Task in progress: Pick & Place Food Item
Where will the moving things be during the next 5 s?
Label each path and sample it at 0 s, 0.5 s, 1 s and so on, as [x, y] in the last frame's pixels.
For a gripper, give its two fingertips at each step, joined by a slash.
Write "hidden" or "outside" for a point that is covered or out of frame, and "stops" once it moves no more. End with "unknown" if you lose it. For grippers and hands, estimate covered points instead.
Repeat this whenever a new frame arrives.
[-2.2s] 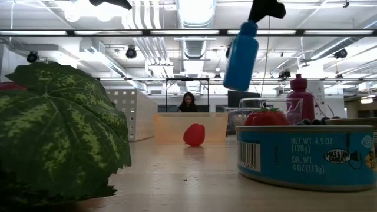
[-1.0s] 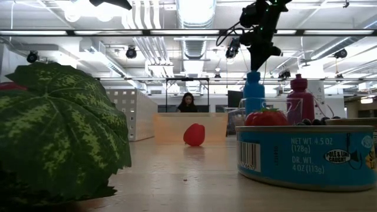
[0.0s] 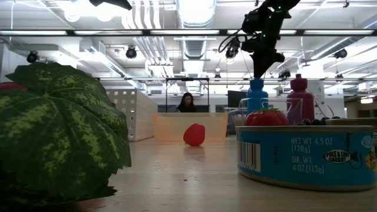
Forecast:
robot's right gripper: [255, 78]/[257, 78] [254, 77]/[259, 79] [253, 77]/[259, 79] [251, 76]/[256, 78] [266, 52]/[271, 55] [287, 48]/[291, 51] [289, 57]/[294, 60] [288, 58]/[293, 60] [287, 57]/[292, 60] [285, 64]/[290, 67] [287, 59]/[292, 62]

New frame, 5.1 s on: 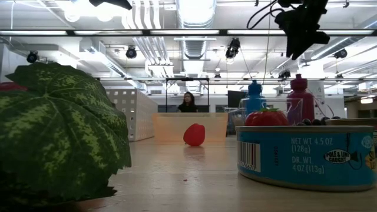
robot's right gripper: [287, 57]/[292, 60] [283, 45]/[285, 48] [284, 34]/[284, 37] [291, 28]/[289, 32] [300, 42]/[297, 49] [325, 78]/[327, 83] [321, 105]/[329, 108] [326, 122]/[335, 124] [320, 117]/[327, 120] [335, 126]/[341, 128] [342, 129]/[342, 130]

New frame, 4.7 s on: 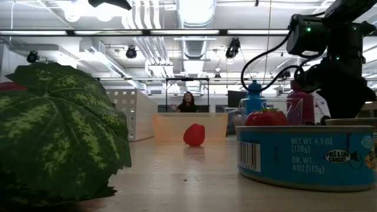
bunch of dark grapes: [328, 133] [327, 133] [323, 132] [314, 119] [305, 105] [287, 84] [267, 61] [240, 57] [212, 53] [208, 78] [205, 103]
robot's right gripper: [340, 129]/[344, 130] [341, 129]/[342, 130] [332, 124]/[333, 124] [313, 106]/[313, 106] [303, 88]/[303, 88] [279, 62]/[279, 62] [266, 43]/[266, 43] [245, 31]/[245, 32] [212, 37]/[212, 37] [194, 68]/[195, 68] [198, 95]/[198, 95]

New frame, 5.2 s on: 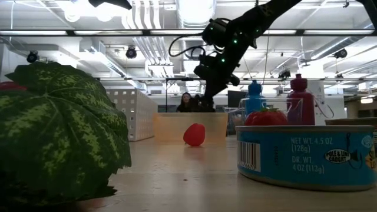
bunch of dark grapes: [203, 113] [209, 115] [212, 120] [212, 124] stops
robot's left gripper: [131, 9]/outside [131, 9]/outside [131, 9]/outside [131, 9]/outside [130, 10]/outside [130, 9]/outside outside [92, 7]/outside [86, 50]/[77, 33] [81, 71]/[72, 59] [85, 68]/[76, 56]
robot's right gripper: [205, 100]/[205, 100] [212, 104]/[212, 104] [215, 106]/[215, 106] [216, 99]/[221, 100] [216, 63]/[221, 65] [223, 11]/[224, 16] outside outside outside stops

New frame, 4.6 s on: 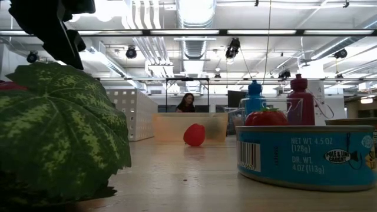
robot's left gripper: [82, 71]/[73, 60] [85, 68]/[76, 56] [85, 68]/[76, 55] [85, 68]/[76, 56] [86, 68]/[78, 56] [93, 80]/[90, 68] [94, 94]/[93, 79] [105, 124]/[109, 119] [108, 144]/[113, 142] [114, 142]/[117, 141] [113, 144]/[114, 142]

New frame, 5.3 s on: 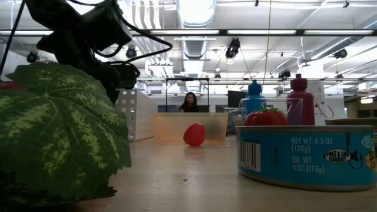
dark round fruit: hidden hidden hidden hidden [127, 104] [154, 69] [165, 76] [176, 98] [185, 115] [185, 120] [185, 120]
robot's left gripper: [116, 143]/[118, 141] [116, 145]/[119, 140] [115, 145]/[119, 138] [112, 146]/[111, 138] [137, 121]/[135, 108] [162, 78]/[163, 66] [169, 89]/[173, 82] [178, 105]/[185, 100] [183, 116]/[192, 112] [180, 117]/[189, 113] [180, 117]/[188, 113]

